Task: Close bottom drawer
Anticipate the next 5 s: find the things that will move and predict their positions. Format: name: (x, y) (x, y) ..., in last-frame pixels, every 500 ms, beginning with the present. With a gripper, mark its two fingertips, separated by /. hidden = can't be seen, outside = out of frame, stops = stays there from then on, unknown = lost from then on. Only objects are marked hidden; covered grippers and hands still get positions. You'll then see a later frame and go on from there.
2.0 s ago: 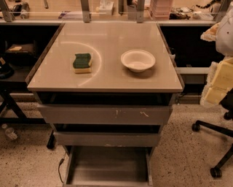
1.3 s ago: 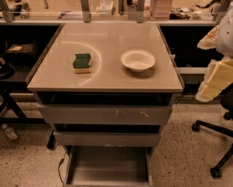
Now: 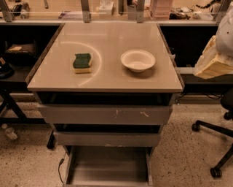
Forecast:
robot gripper with yellow fingers: (195, 75)/(196, 68) (196, 101)/(197, 94) (192, 141)/(192, 134) (191, 149)/(192, 142) outside outside outside outside outside outside outside

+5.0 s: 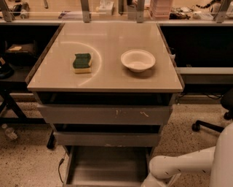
gray drawer: (108, 168) (108, 168) (108, 168) (108, 168) (108, 168) (108, 168) (108, 168) (108, 165) (108, 162) (108, 160) (108, 159)

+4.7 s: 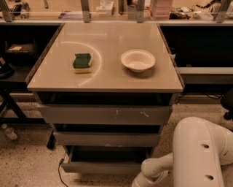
gray drawer: (108, 159) (108, 159) (108, 159) (108, 159) (108, 159) (108, 159) (108, 159) (108, 159) (109, 156) (109, 153) (109, 153)
robot gripper with yellow fingers: outside outside outside (127, 185)/(128, 182) (127, 178)/(127, 175) (127, 176)/(127, 173) (126, 174)/(127, 172) (125, 176)/(128, 170) (123, 182)/(132, 164) (125, 185)/(138, 160) (133, 182)/(146, 161)

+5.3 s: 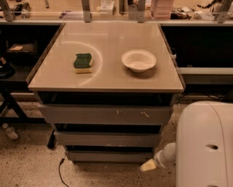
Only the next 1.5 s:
robot gripper with yellow fingers: (141, 169)/(155, 152) (148, 152)/(165, 140) (152, 148)/(170, 137) (170, 152)/(186, 141)

